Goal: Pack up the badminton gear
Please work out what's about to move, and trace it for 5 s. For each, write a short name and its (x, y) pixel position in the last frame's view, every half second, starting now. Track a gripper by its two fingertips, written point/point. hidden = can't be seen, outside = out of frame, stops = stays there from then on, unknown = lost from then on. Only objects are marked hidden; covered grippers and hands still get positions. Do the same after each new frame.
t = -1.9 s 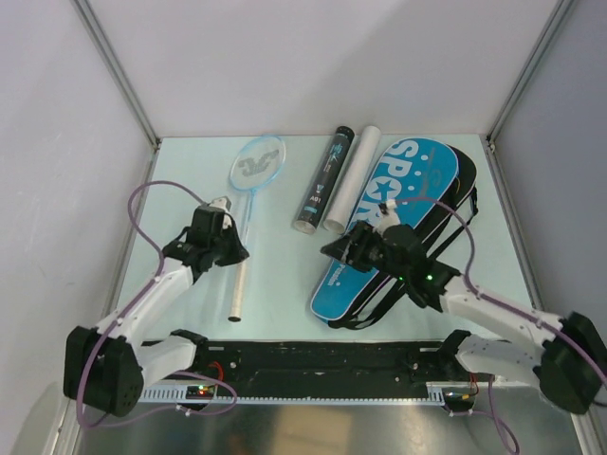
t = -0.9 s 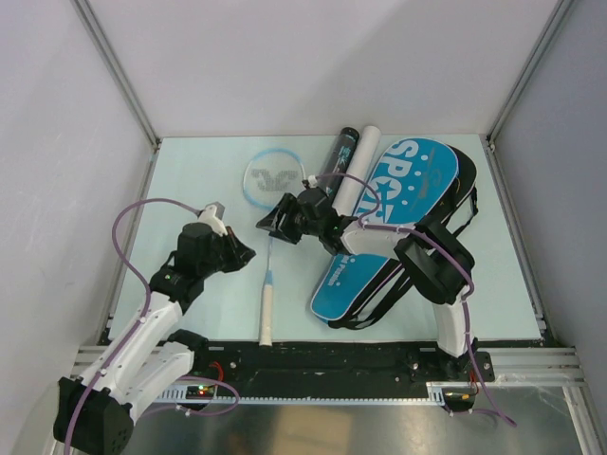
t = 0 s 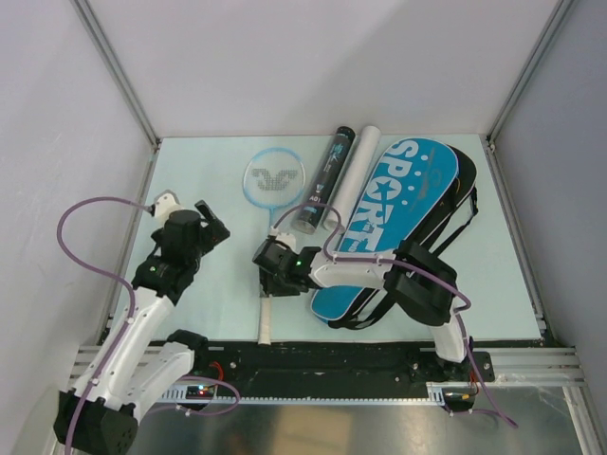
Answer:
light blue badminton racket: (271, 227) (261, 226) (261, 207) (276, 209) (346, 221) (416, 233) (460, 241) (459, 243) (457, 241) (450, 241) (448, 241)
robot's left gripper: (192, 242)/(219, 224) (185, 252)/(211, 231) (217, 244)/(238, 231) (253, 237)/(272, 232) (291, 232)/(312, 239) (340, 256)/(360, 272) (353, 265)/(370, 285) (353, 267)/(369, 289) (362, 274)/(365, 278) (369, 266)/(369, 266) (370, 247)/(370, 247)
robot's right gripper: (264, 293)/(281, 292) (270, 292)/(271, 292) (271, 277)/(275, 277) (292, 274)/(297, 273) (369, 280)/(374, 281) (426, 297)/(431, 301) (422, 305)/(427, 309) (423, 307)/(428, 310) (423, 307)/(429, 310) (421, 310)/(427, 313) (417, 304)/(422, 307)

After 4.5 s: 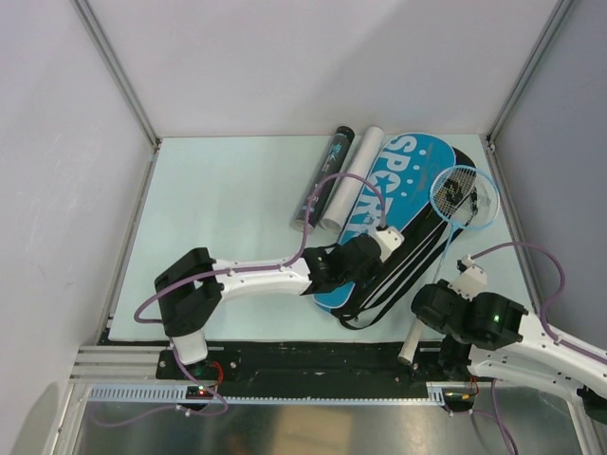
light blue badminton racket: (450, 241) (448, 241) (447, 242) (446, 241) (439, 242) (416, 245) (401, 245) (393, 236) (389, 221) (387, 210) (386, 206)
blue SPORT racket cover: (390, 211) (391, 209) (392, 206) (392, 206) (390, 206) (387, 206) (383, 209) (382, 212) (380, 217) (378, 216) (376, 212)
black shuttlecock tube: (323, 180) (323, 180) (323, 180) (323, 180) (322, 179) (317, 178) (310, 176) stops
white shuttlecock tube: (351, 179) (350, 179) (350, 179) (350, 179) (348, 179) (342, 176) (335, 174) stops
robot's left gripper: (369, 265)/(369, 265) (369, 246)/(369, 246) (367, 241)/(367, 241) (367, 241)/(367, 241) (373, 243)/(373, 243) (384, 244)/(384, 244) (384, 253)/(384, 253) (388, 255)/(388, 255) (387, 261)/(387, 261) (385, 265)/(385, 265) (383, 264)/(385, 265)
robot's right gripper: (421, 310)/(427, 313) (417, 304)/(422, 307) (415, 301)/(420, 305) (413, 301)/(418, 305) (410, 308)/(416, 310) (390, 311)/(396, 313) (377, 323)/(383, 323) (391, 297)/(398, 298) (390, 279)/(396, 281) (387, 265)/(392, 268) (385, 264)/(389, 267)

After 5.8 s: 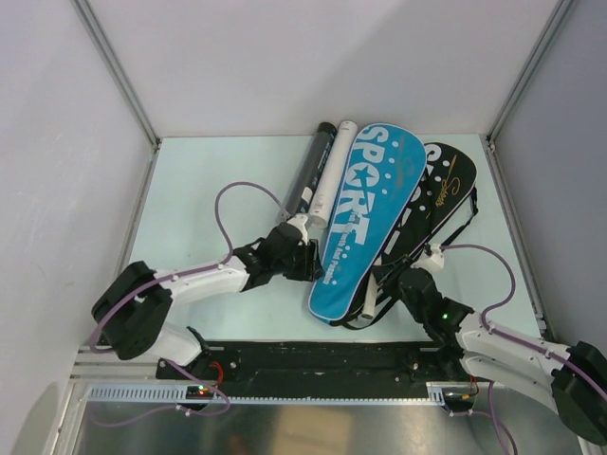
robot's left gripper: (309, 271)/(323, 273) (324, 277)/(335, 280) (315, 277)/(329, 280) (312, 284)/(324, 287) (321, 288)/(332, 291) (329, 282)/(343, 292) (333, 279)/(347, 293) (344, 288)/(345, 290) (351, 283)/(351, 283) (360, 284)/(360, 284) (359, 290)/(369, 298)
robot's right gripper: (374, 268)/(378, 271) (372, 279)/(377, 283) (368, 281)/(372, 285) (365, 279)/(369, 283) (362, 275)/(365, 278) (363, 272)/(366, 275) (364, 272)/(367, 275) (365, 273)/(368, 276) (362, 268)/(365, 271) (359, 266)/(362, 269) (372, 258)/(386, 270)

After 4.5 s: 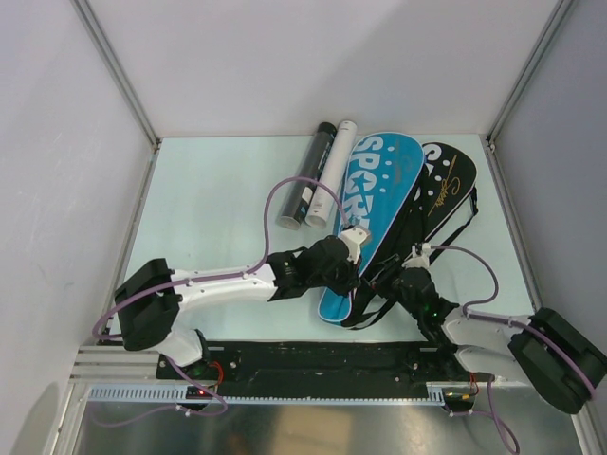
robot's left gripper: (360, 285)/(360, 285) (358, 290)/(370, 299) (334, 263)/(352, 274) (316, 280)/(335, 289) (320, 269)/(338, 280) (326, 274)/(343, 287) (328, 278)/(345, 296) (300, 250)/(324, 270) (307, 273)/(325, 298) (313, 297)/(324, 328) (319, 300)/(331, 331)
robot's right gripper: (359, 266)/(361, 269) (374, 258)/(388, 270) (405, 227)/(419, 239) (407, 214)/(417, 225) (385, 226)/(395, 236) (390, 227)/(405, 241) (387, 229)/(395, 238) (384, 225)/(388, 230) (384, 226)/(384, 226) (391, 210)/(391, 210) (390, 208)/(390, 208)

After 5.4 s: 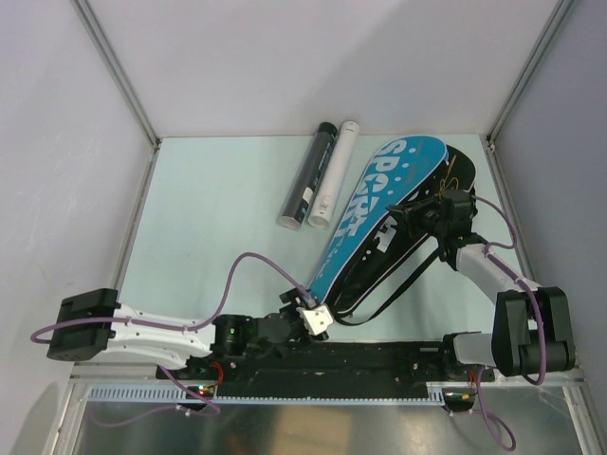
robot's left gripper: (311, 291)/(326, 317) (307, 293)/(317, 310) (311, 301)/(311, 301) (307, 295)/(307, 295) (306, 295)/(306, 295) (307, 293)/(307, 293) (308, 296)/(308, 296) (308, 294)/(308, 294) (302, 292)/(302, 292) (297, 289)/(297, 289) (297, 288)/(297, 288)
robot's right gripper: (389, 208)/(389, 208) (389, 206)/(389, 206) (394, 200)/(397, 212) (422, 212)/(427, 222) (404, 229)/(408, 238) (401, 223)/(401, 223) (389, 159)/(389, 159) (370, 157)/(374, 167) (400, 159)/(414, 173) (449, 163)/(459, 172) (451, 175)/(454, 182)

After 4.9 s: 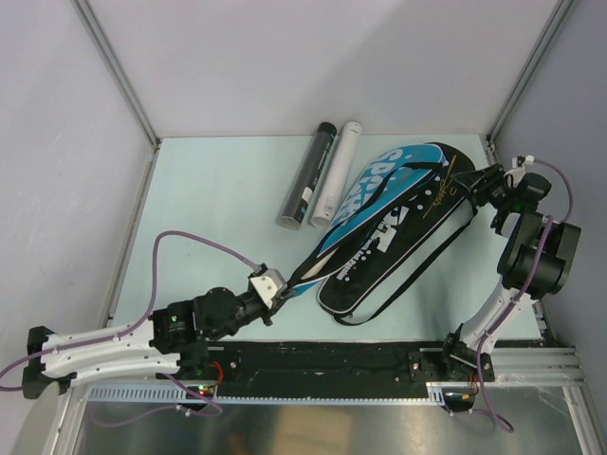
blue SPORT racket cover: (373, 208) (373, 208) (373, 208) (373, 208) (373, 208) (376, 210) (379, 213) (383, 217) (383, 213) (378, 209) (374, 206)
robot's right gripper: (453, 175)/(455, 182) (444, 171)/(444, 179) (443, 170)/(442, 175) (444, 168)/(443, 173) (442, 166)/(441, 169) (442, 167)/(442, 167) (445, 170)/(445, 170) (448, 179)/(448, 179) (433, 187)/(433, 187) (443, 182)/(445, 184) (455, 177)/(464, 176)

